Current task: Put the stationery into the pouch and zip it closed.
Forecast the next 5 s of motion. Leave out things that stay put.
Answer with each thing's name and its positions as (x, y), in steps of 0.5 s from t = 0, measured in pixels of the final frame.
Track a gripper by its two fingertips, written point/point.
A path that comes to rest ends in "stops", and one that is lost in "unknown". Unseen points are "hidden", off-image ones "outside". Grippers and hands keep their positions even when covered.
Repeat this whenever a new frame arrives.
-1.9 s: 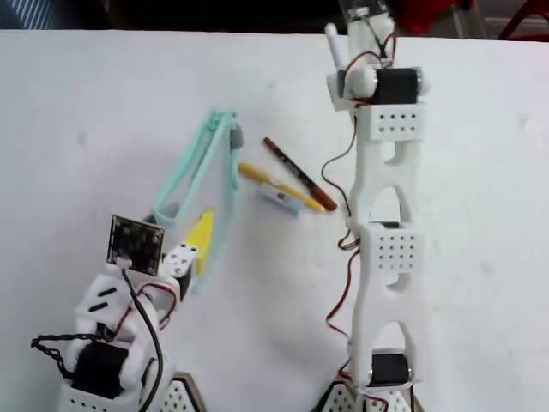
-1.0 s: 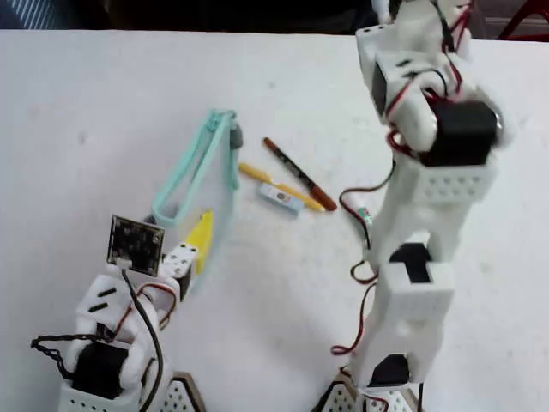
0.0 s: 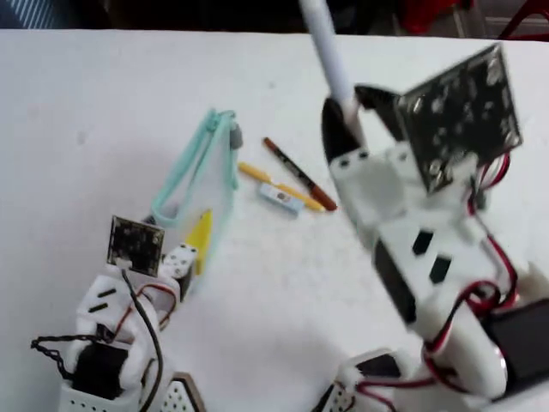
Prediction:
teal-trimmed mesh pouch: (201, 194) (204, 195) (208, 195) (214, 197) (230, 203) (232, 204) (228, 202) (213, 198) (190, 192) (183, 190) (175, 189)
pale lavender pen: (333, 64) (266, 84) (200, 104) (156, 125) (200, 155) hidden hidden hidden hidden hidden hidden
left gripper: (210, 209)/(198, 203) (216, 213)/(204, 205) (221, 217)/(210, 208) (227, 220)/(215, 210) (232, 223)/(217, 209) (232, 223)/(217, 209) (226, 223)/(211, 209) (212, 219)/(198, 209) (190, 214)/(178, 209) (183, 211)/(171, 207) (176, 209)/(164, 206)
right gripper: (329, 98)/(355, 87) (264, 113)/(288, 100) (200, 128)/(221, 114) (155, 145)/(175, 128) (187, 169)/(212, 144) (204, 171)/(226, 148) (225, 159)/(236, 153) (202, 154)/(213, 149) (172, 143)/(184, 139) (202, 149)/(215, 143) (233, 155)/(247, 148)

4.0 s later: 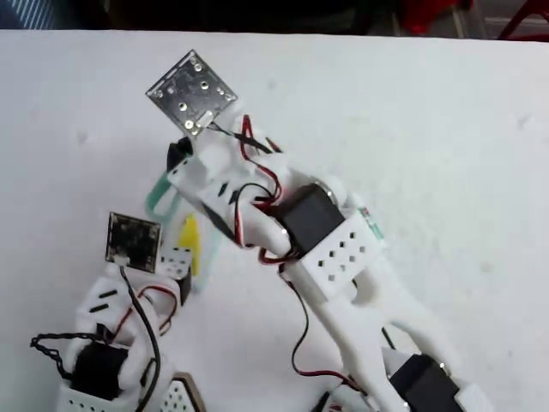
teal-trimmed mesh pouch: (190, 192) (183, 190) (175, 189) (170, 185) (169, 184) (174, 185) (183, 186) (192, 185) (206, 186) (216, 192) (209, 195)
yellow pen: hidden hidden (274, 185) (274, 185) (276, 183) (277, 183) (279, 182) (286, 178) (305, 169) (321, 163) (317, 158)
left gripper: (190, 214)/(178, 209) (183, 211)/(171, 207) (176, 209)/(164, 206) (171, 204)/(159, 203) (171, 203)/(159, 202) (175, 204)/(163, 202) (183, 205)/(171, 202) (191, 204)/(179, 201) (210, 206)/(197, 200) (222, 212)/(209, 204) (216, 213)/(203, 205)
right gripper: (172, 143)/(184, 139) (202, 149)/(215, 143) (233, 155)/(247, 148) (246, 168)/(263, 158) (253, 176)/(269, 166) (258, 177)/(271, 168) (260, 176)/(271, 169) (270, 171)/(280, 165) (293, 157)/(303, 152) (311, 144)/(322, 141) (306, 139)/(317, 135)

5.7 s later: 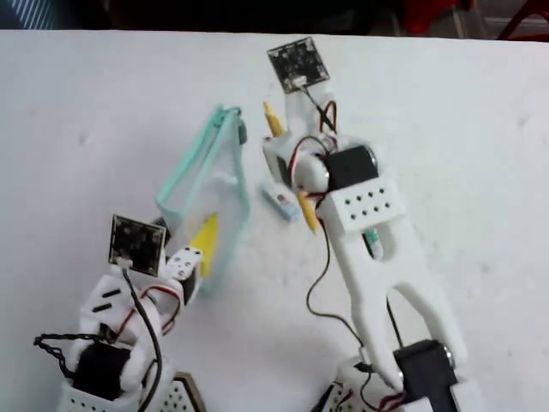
teal-trimmed mesh pouch: (208, 196) (208, 196) (208, 196) (208, 196) (208, 196) (208, 197) (215, 197) (219, 197) (225, 198) (233, 199) (230, 199)
yellow pen: (291, 168) (281, 183) (275, 186) (274, 186) (275, 186) (276, 113) (209, 128) (172, 141) (192, 144) (213, 139) hidden
left gripper: (215, 213)/(202, 206) (215, 213)/(202, 206) (215, 213)/(202, 206) (215, 213)/(202, 206) (215, 213)/(202, 206) (226, 220)/(213, 209) (234, 228)/(221, 216) (239, 233)/(226, 220) stops
right gripper: (275, 143)/(287, 138) (260, 152)/(275, 145) (253, 155)/(269, 148) (252, 155)/(269, 148) (253, 155)/(269, 148) (260, 98)/(280, 93) (190, 117)/(210, 105) (153, 134)/(173, 118) (177, 139)/(196, 127) (202, 138)/(226, 123) (205, 141)/(239, 113)

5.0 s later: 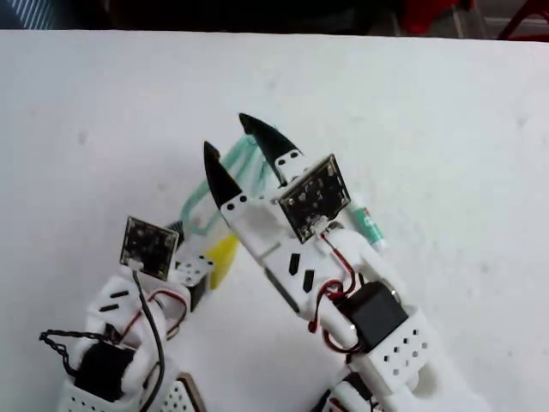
teal-trimmed mesh pouch: (230, 199) (221, 200) (213, 200) (204, 196) (196, 193) (189, 190) (189, 190) (189, 190) (189, 190) (193, 190) (200, 191)
left gripper: (238, 232)/(226, 219) (233, 224)/(219, 213) (226, 217)/(212, 208) (213, 213)/(200, 205) (201, 208)/(189, 203) (191, 204)/(179, 201) (191, 204)/(179, 201) (191, 204)/(179, 201) (191, 204)/(179, 201) (202, 204)/(189, 200) (215, 209)/(202, 202)
right gripper: (205, 141)/(239, 113) (220, 131)/(256, 102) (235, 125)/(271, 98) (251, 139)/(281, 118) (267, 152)/(292, 138) (281, 163)/(300, 154) (284, 164)/(298, 156) stops

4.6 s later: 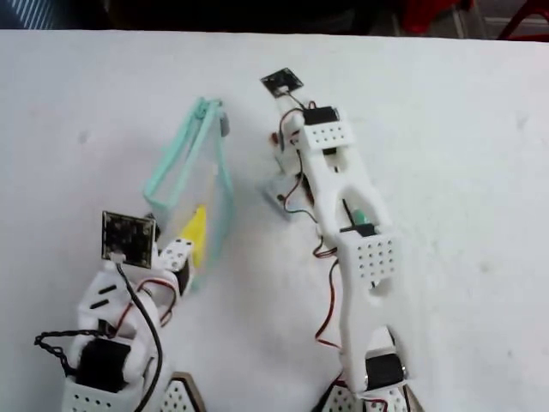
teal-trimmed mesh pouch: (194, 190) (202, 191) stops
brown and black marker: (300, 175) (300, 175) (300, 175) (300, 175) (305, 172) (311, 133) (305, 95) (273, 117) (247, 135) (223, 148) (151, 128)
left gripper: (204, 204)/(191, 200) (218, 211)/(205, 203) (221, 212)/(208, 203) stops
right gripper: (287, 165)/(296, 158) (287, 165)/(296, 158) (287, 165)/(296, 158) (287, 165)/(296, 158) (291, 159)/(300, 153) (301, 122)/(310, 117) (295, 90)/(307, 85) (265, 120)/(279, 112) (238, 137)/(252, 127) (213, 147)/(226, 136) (140, 129)/(153, 117)

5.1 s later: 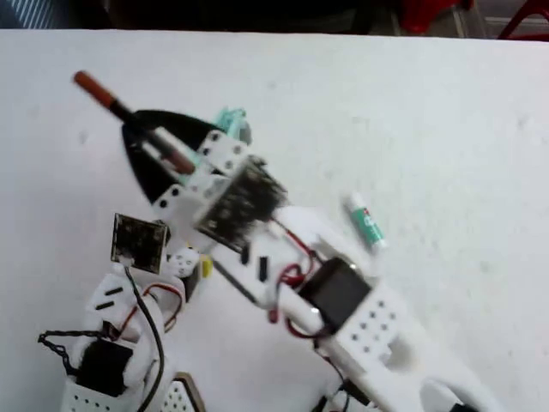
brown and black marker: (135, 123) (143, 144) (195, 143) (198, 152) hidden hidden hidden hidden hidden hidden hidden
right gripper: (123, 124)/(136, 112) (136, 147)/(147, 136) (185, 147)/(197, 136) (186, 157)/(201, 145) (229, 150)/(248, 139) (285, 138)/(307, 129) (341, 127)/(367, 119) (354, 151)/(379, 143) (355, 185)/(378, 175) (356, 218)/(377, 208) (358, 218)/(374, 209)

